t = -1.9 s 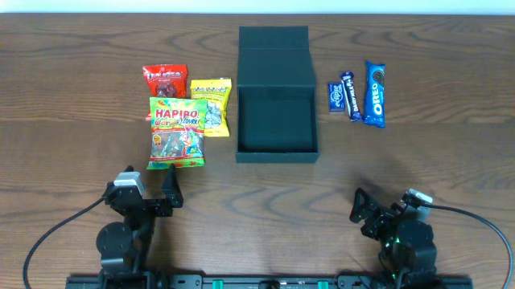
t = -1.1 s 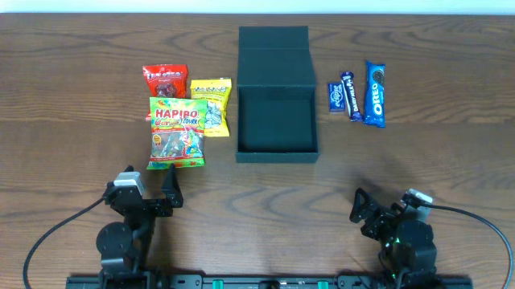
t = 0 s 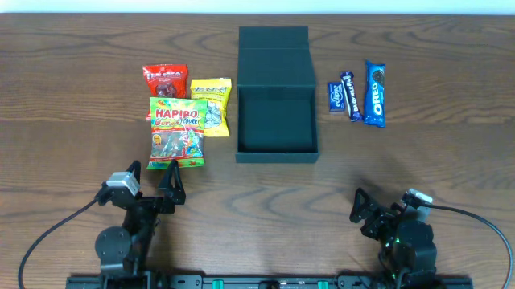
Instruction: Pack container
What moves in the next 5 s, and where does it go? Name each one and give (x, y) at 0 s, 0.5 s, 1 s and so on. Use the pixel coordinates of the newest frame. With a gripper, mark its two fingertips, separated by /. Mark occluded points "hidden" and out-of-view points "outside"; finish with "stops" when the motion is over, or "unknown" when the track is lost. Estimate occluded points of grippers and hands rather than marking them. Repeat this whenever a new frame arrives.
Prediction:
green Haribo bag: (177, 133) (177, 133) (177, 134) (177, 134) (178, 132) (177, 110) (234, 108) (270, 117) (267, 120) stops
left gripper: (137, 161)/(175, 160) (137, 151)/(176, 151) (143, 141)/(179, 141) (150, 133)/(181, 133) (158, 133)/(176, 133) (159, 118)/(172, 119) (213, 116)/(225, 120) (251, 121)/(263, 126) (238, 115)/(263, 121) (211, 127)/(244, 134) (200, 137)/(232, 145)
right gripper: (359, 189)/(396, 205) (359, 189)/(396, 205) (359, 189)/(396, 205) (359, 189)/(396, 205) (359, 189)/(396, 205) (359, 189)/(396, 205) (359, 189)/(396, 205) (359, 189)/(396, 205) (359, 189)/(396, 205) (352, 189)/(387, 204) (333, 189)/(368, 203)

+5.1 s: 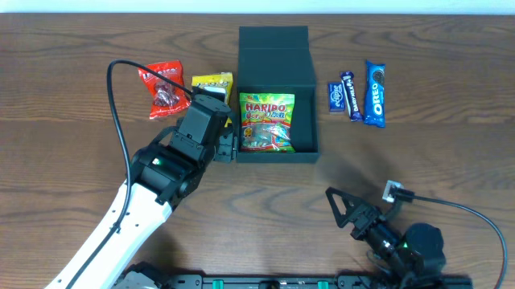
blue Oreo pack: (374, 94) (374, 94) (374, 94) (374, 94) (376, 91) (387, 76) (356, 74) (308, 103) (294, 119) (302, 120) (307, 122)
right gripper: (328, 189)/(364, 202) (348, 144)/(380, 151) (375, 84)/(406, 96) (365, 80)/(391, 88) (366, 84)/(386, 88) (376, 69)/(396, 72) (345, 66)/(366, 68) (296, 96)/(317, 95) (282, 114)/(302, 112) (283, 117)/(310, 113) (286, 97)/(318, 93)

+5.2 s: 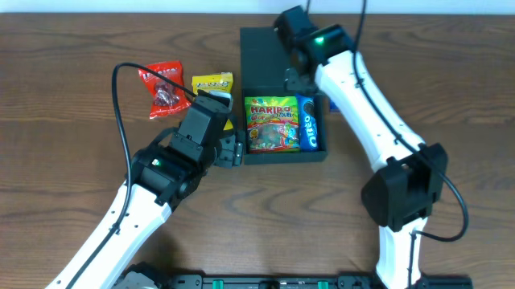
yellow candy bag: (212, 103) (212, 103) (212, 103) (213, 98) (222, 78) (266, 93) (286, 106) (280, 110) stops
left gripper: (204, 139)/(241, 148) (193, 107)/(229, 112) (192, 102)/(224, 104) (201, 100)/(220, 102) (209, 87)/(219, 93) (253, 98)/(258, 108) (277, 108)/(278, 119) (268, 104)/(273, 116) (191, 75)/(230, 88) (141, 78)/(193, 81) (153, 91)/(185, 91)
right gripper: (288, 83)/(321, 79) (330, 71)/(366, 81) (333, 70)/(370, 80) (334, 70)/(371, 80) (338, 70)/(375, 81) (361, 70)/(400, 82) (374, 70)/(414, 82) stops

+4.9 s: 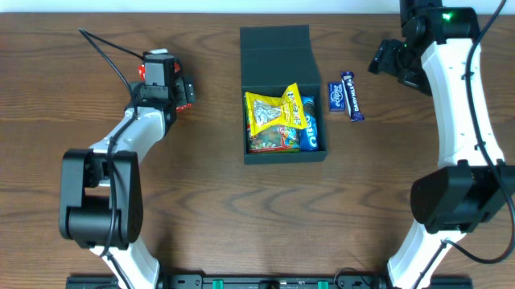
red Hacks candy bag: (165, 87) (164, 78) (165, 58) (235, 88) (283, 123) (285, 131) (284, 134) (282, 135) (281, 136) stops
left gripper: (147, 90)/(190, 90) (161, 89)/(178, 90) (161, 77)/(174, 79) (219, 101)/(227, 109) (264, 126)/(267, 138) (269, 131)/(270, 142) (272, 134)/(271, 144) (274, 135)/(270, 146) (275, 136)/(270, 148) (268, 106)/(271, 138) (241, 100)/(259, 125)
right gripper: (371, 69)/(414, 83) (372, 69)/(414, 83) (374, 70)/(416, 83) (384, 70)/(424, 84) (389, 71)/(428, 84) (389, 71)/(428, 84) (389, 71)/(428, 84) (388, 70)/(428, 84) (388, 68)/(428, 83) (389, 69)/(427, 83) (390, 76)/(411, 86)

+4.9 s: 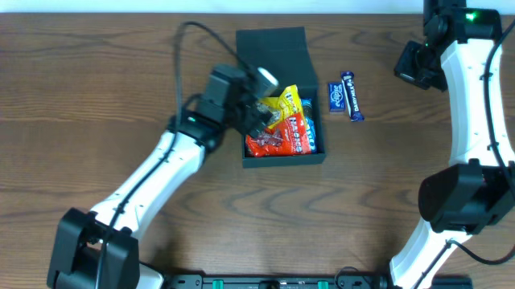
left gripper: (245, 101)/(266, 126) (214, 94)/(215, 116) (216, 102)/(216, 112) stops
right gripper: (398, 71)/(419, 82) (344, 105)/(360, 110) (316, 115)/(327, 117) (313, 115)/(324, 117) (312, 114)/(323, 116) (312, 110)/(323, 113) (330, 102)/(347, 104) (346, 92)/(366, 94) (347, 94)/(366, 96) (347, 98)/(361, 98) (348, 92)/(362, 92)

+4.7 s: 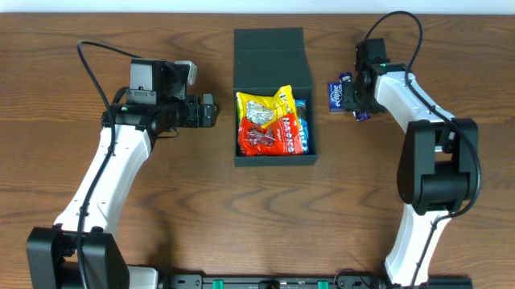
Dairy Milk chocolate bar: (354, 96) (355, 84) (356, 72) (306, 103) (303, 123) stops
small blue Eclipse gum pack: (336, 96) (336, 96) (336, 96) hidden hidden (336, 96) (336, 96) (336, 97) (335, 98) (335, 86) (308, 103)
right gripper: (347, 99)/(360, 99) (348, 89)/(362, 89) (350, 80)/(364, 80) (299, 108)/(314, 108) (295, 112)/(313, 113) (310, 90)/(337, 93) (322, 89)/(348, 91) (321, 95)/(347, 96) (327, 95)/(344, 97) (326, 82)/(344, 83) (299, 99)/(317, 98)

